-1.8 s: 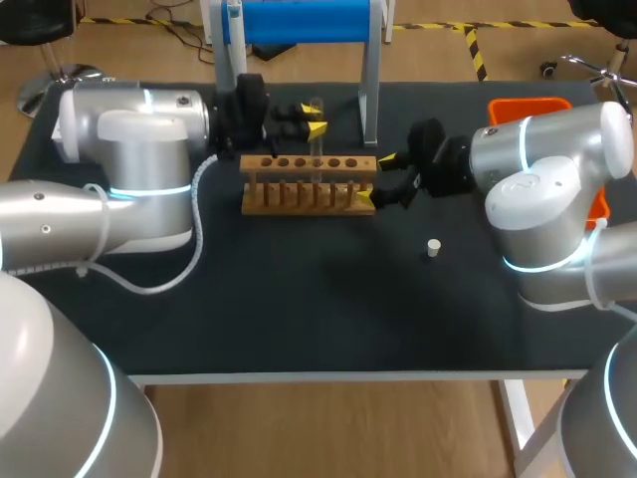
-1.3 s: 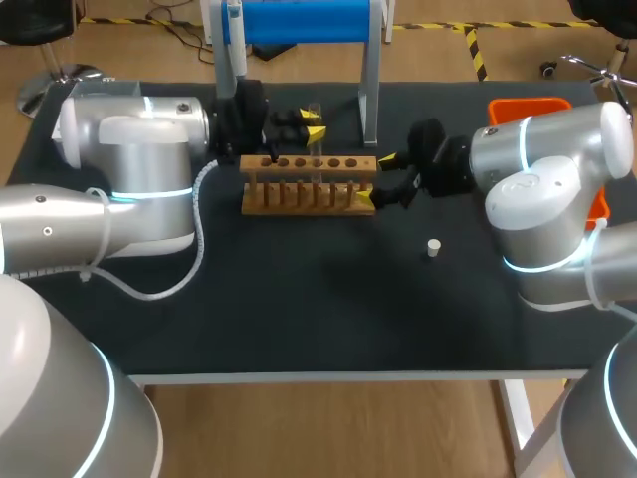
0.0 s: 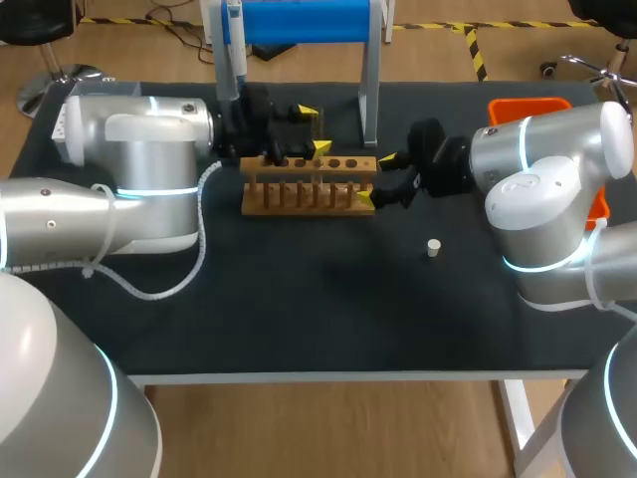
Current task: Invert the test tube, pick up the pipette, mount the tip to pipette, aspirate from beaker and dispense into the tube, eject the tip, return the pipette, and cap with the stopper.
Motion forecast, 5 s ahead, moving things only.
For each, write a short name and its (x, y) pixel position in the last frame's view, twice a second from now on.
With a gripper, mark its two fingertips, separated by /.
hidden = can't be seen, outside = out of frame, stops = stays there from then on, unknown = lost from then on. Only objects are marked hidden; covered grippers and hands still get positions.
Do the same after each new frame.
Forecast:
robot's left gripper: (319, 118)/(330, 143) (283, 116)/(302, 147) (237, 124)/(262, 157) (195, 119)/(225, 147) (69, 124)/(112, 140) (72, 122)/(115, 137) (52, 115)/(97, 128) (47, 100)/(93, 106) (63, 101)/(108, 104) (71, 101)/(114, 103) (72, 101)/(112, 102)

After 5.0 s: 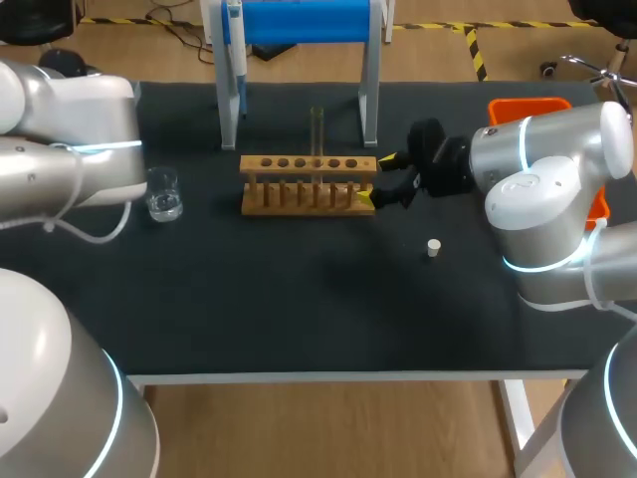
robot's left gripper: (72, 101)/(112, 102) (83, 101)/(105, 102) (82, 101)/(101, 101) (83, 103)/(100, 103) (86, 103)/(102, 103) (90, 104)/(97, 104) stops

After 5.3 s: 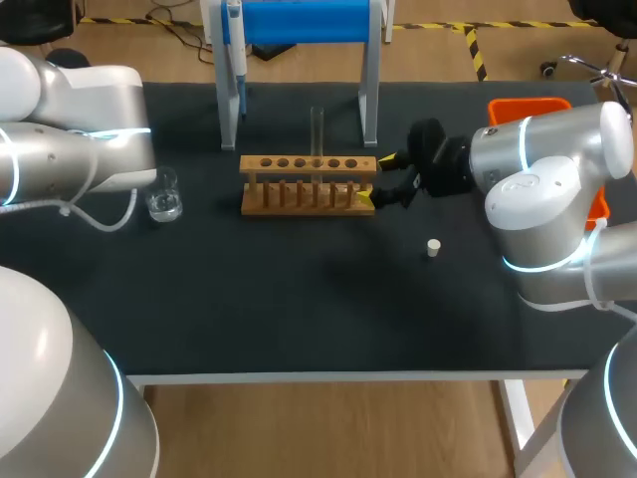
translucent blue pipette tip: hidden hidden hidden hidden hidden hidden hidden hidden hidden (102, 88) (138, 100)
robot's left gripper: (88, 104)/(97, 104) (88, 104)/(98, 105) (90, 106)/(98, 106) (93, 106)/(97, 106) (93, 104)/(96, 104) (88, 96)/(92, 97) (81, 79)/(84, 80) (85, 61)/(89, 62) (98, 71)/(102, 72) (93, 68)/(97, 70) (187, 82)/(190, 85)

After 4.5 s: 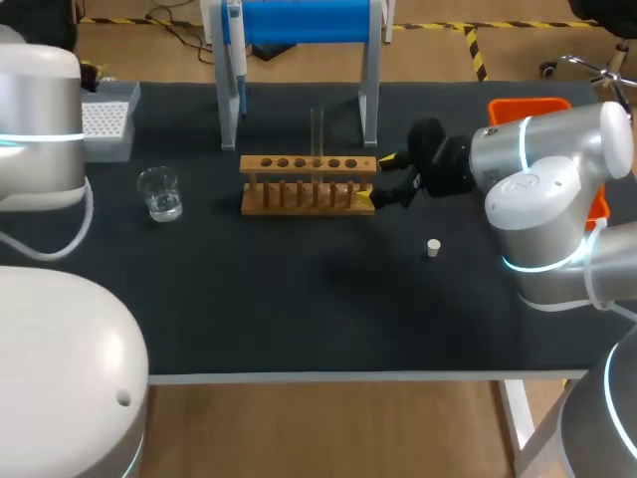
translucent blue pipette tip: (102, 88) (138, 100) (175, 112) (212, 123) (252, 138) (292, 152) (317, 161) stops
robot's left gripper: (93, 68)/(97, 70) (187, 82)/(190, 85) (198, 90)/(200, 93) (215, 102)/(216, 105) (281, 115)/(282, 118) (318, 134)/(319, 137) (326, 142)/(327, 145) stops
robot's right gripper: (357, 197)/(375, 169) (357, 197)/(375, 169) (357, 197)/(375, 169) (357, 197)/(375, 169) (357, 197)/(375, 169) (357, 197)/(375, 169) (357, 197)/(375, 169) (358, 198)/(374, 168) (382, 205)/(387, 170) (395, 199)/(388, 160) (370, 192)/(362, 153)

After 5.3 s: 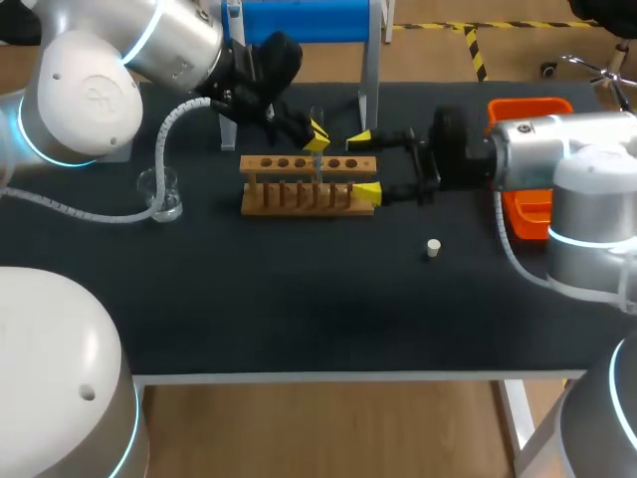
translucent blue pipette tip: (317, 161) (317, 161) (317, 161) (317, 161) (317, 161) (318, 161) (327, 161) (377, 167) (450, 179) (491, 189) (492, 193)
robot's left gripper: (326, 142)/(327, 145) (326, 142)/(327, 145) (326, 142)/(327, 145) (326, 142)/(327, 145) (326, 142)/(327, 145) (327, 143)/(328, 146) (324, 136)/(328, 150) (322, 125)/(332, 162) stops
robot's right gripper: (349, 189)/(342, 149) (320, 183)/(317, 144) (312, 179)/(309, 141) (307, 175)/(305, 149) (306, 175)/(303, 152) (304, 163)/(303, 159) (308, 166)/(308, 163) (356, 173)/(356, 170) (434, 183)/(434, 181) (473, 195)/(472, 192) (474, 198)/(473, 196)

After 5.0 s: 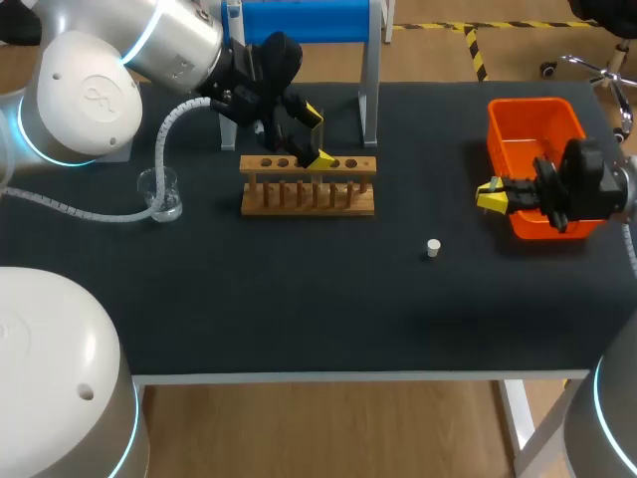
robot's left gripper: (322, 125)/(332, 162) (322, 125)/(332, 162) (222, 92)/(248, 120) (191, 85)/(233, 103) (178, 88)/(227, 93) (178, 80)/(227, 79) (178, 69)/(228, 67) (181, 53)/(231, 52) (188, 46)/(238, 46) (206, 37)/(254, 39) (218, 31)/(265, 33)

